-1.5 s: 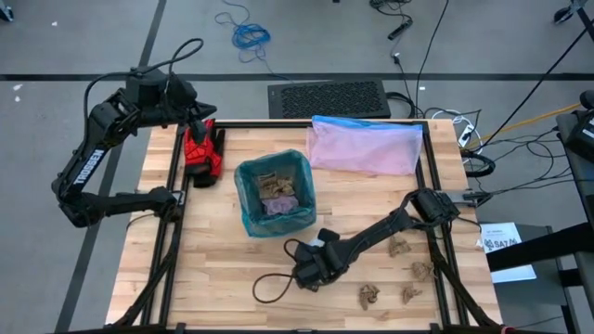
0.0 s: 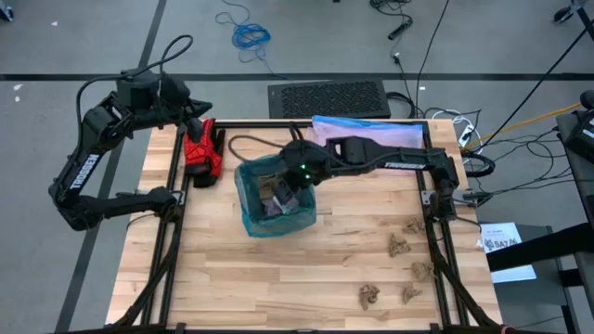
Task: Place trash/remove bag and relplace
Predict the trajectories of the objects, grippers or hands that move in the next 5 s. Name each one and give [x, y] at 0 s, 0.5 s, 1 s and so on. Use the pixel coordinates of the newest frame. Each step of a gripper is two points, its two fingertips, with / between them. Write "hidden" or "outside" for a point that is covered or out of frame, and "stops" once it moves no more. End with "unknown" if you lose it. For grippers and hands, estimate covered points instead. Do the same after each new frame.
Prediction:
crumpled brown paper: [368, 296] hidden hidden hidden hidden hidden [286, 173] [283, 174] [288, 187] [292, 198] [292, 198]
robot's left gripper: [212, 106]/[212, 106] [207, 105]/[207, 105] [208, 115]/[208, 115] [208, 122]/[208, 122] [208, 122]/[208, 122] [212, 115]/[212, 115] [219, 110]/[219, 110] [226, 102]/[226, 102] [231, 102]/[231, 102] stops
robot's right gripper: [273, 188]/[281, 182] [328, 269]/[335, 264] [361, 313]/[376, 309] [357, 288]/[374, 287] [329, 273]/[329, 273] [302, 191]/[302, 191] [288, 164]/[289, 163] [279, 166]/[284, 160] [320, 192]/[328, 184] [363, 227]/[374, 221] [384, 244]/[401, 240]

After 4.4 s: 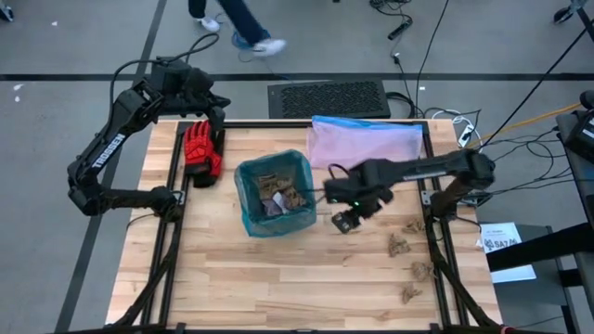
crumpled brown paper: [398, 246] [394, 248] [389, 250] [385, 251] [385, 251] [385, 251] [385, 252] [385, 252] hidden hidden [331, 168]
robot's right gripper: [354, 227]/[364, 220] [380, 240]/[397, 236] [395, 252]/[408, 249] [367, 249]/[367, 249] [330, 203]/[330, 203] [302, 169]/[302, 169] [372, 230]/[380, 225] [383, 256]/[399, 248] [380, 255]/[394, 253] [365, 245]/[365, 245] [345, 199]/[345, 199]

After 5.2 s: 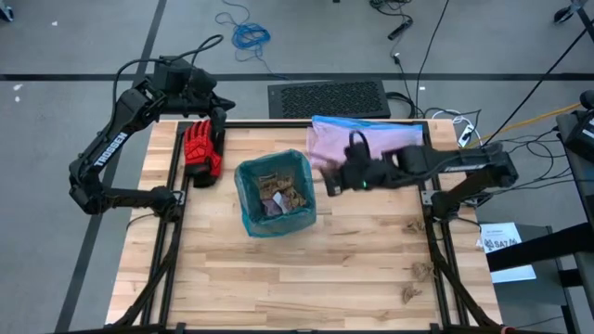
trash bin with teal bag: [275, 193] [275, 193] [289, 192] [333, 192] stops
white paper scrap: [279, 200] [279, 200] hidden hidden [331, 199] stops
crumpled brown paper: [292, 198] [292, 198] [301, 199] [339, 206] stops
crumpled brown paper: [331, 168] [287, 166] [290, 184] [344, 194] stops
robot's left gripper: [234, 105]/[234, 105] [234, 105]/[234, 105] [235, 103]/[235, 103] [235, 103]/[235, 103] [232, 130]/[233, 131] [234, 157]/[240, 165] [249, 169]/[254, 180] [252, 178]/[258, 188] [259, 176]/[261, 181] [259, 169]/[259, 169] [253, 158]/[253, 158]
robot's right gripper: [331, 177]/[331, 177] [293, 171]/[293, 171] [309, 194]/[320, 184] [316, 201]/[327, 190] [335, 188]/[346, 177] [341, 175]/[351, 164] [352, 173]/[360, 160] [364, 167]/[371, 154] stops

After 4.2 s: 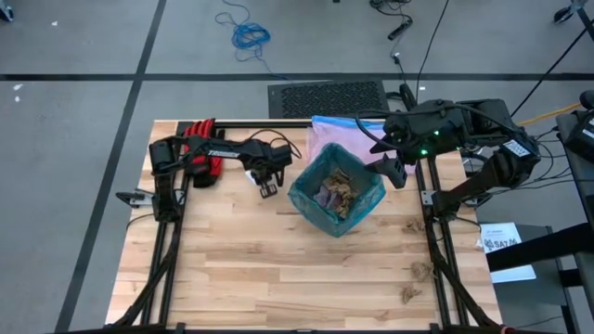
white paper scrap: [258, 173] [261, 172] [263, 171] hidden hidden hidden [251, 164] hidden [259, 133] [291, 148] [316, 174]
robot's left gripper: [262, 177]/[262, 177] [255, 164]/[255, 164] [256, 167]/[257, 168] [259, 169]/[262, 178] [265, 172]/[268, 182] [263, 168]/[266, 177] [261, 167]/[261, 167] [249, 157]/[249, 157] [248, 138]/[248, 138] [288, 135]/[288, 135] [320, 172]/[320, 172]
robot's right gripper: [363, 168]/[369, 153] [362, 167]/[368, 152] [360, 165]/[366, 150] [358, 163]/[363, 149] [358, 161]/[363, 147] [358, 161]/[363, 146] [360, 156]/[363, 146] [357, 150]/[359, 142] [338, 140]/[340, 133] [338, 137]/[342, 131] [351, 150]/[355, 144]

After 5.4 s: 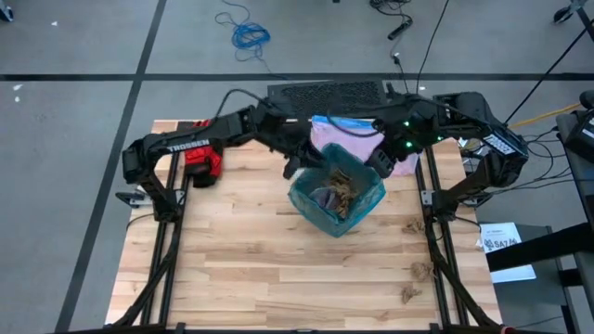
crumpled brown paper: [414, 226] [414, 226] [414, 226] hidden hidden [415, 226] [415, 232] [400, 258] [366, 291] [339, 241] [334, 197]
robot's left gripper: [324, 160]/[324, 166] [276, 86]/[276, 86] [260, 81]/[260, 81] [260, 81]/[260, 81] [260, 81]/[260, 81] [260, 81]/[260, 81] [260, 81]/[260, 81] [260, 81]/[260, 81] [259, 87]/[259, 87] stops
robot's right gripper: [364, 164]/[368, 159] [384, 218]/[390, 212] [409, 227]/[415, 220] [414, 223]/[418, 210] [411, 233]/[414, 220] [405, 233]/[409, 221] [409, 237]/[411, 227] [395, 254]/[395, 254] [366, 325]/[366, 325] [321, 209]/[321, 209] [329, 172]/[338, 168]

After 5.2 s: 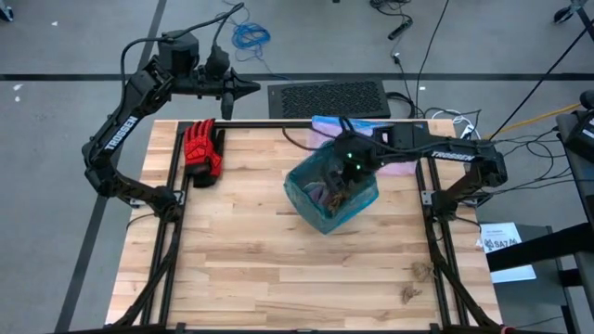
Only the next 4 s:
trash bin with teal bag: [330, 187] [360, 227] [354, 224] [354, 224] [354, 224] [354, 224] [354, 224] [351, 220] [331, 203]
white paper scrap: [315, 189] hidden [360, 258] [360, 258] [360, 258] hidden hidden [354, 253] hidden
robot's left gripper: [259, 87]/[259, 87] [256, 83]/[256, 83] [253, 84]/[253, 84] [248, 81]/[248, 81] stops
robot's right gripper: [327, 187]/[339, 181] [380, 265]/[396, 260] [352, 237]/[367, 233] [339, 213]/[352, 207] [375, 263]/[391, 259] [381, 277]/[397, 275] [348, 258]/[363, 261] [353, 241]/[368, 245] [350, 216]/[353, 217]

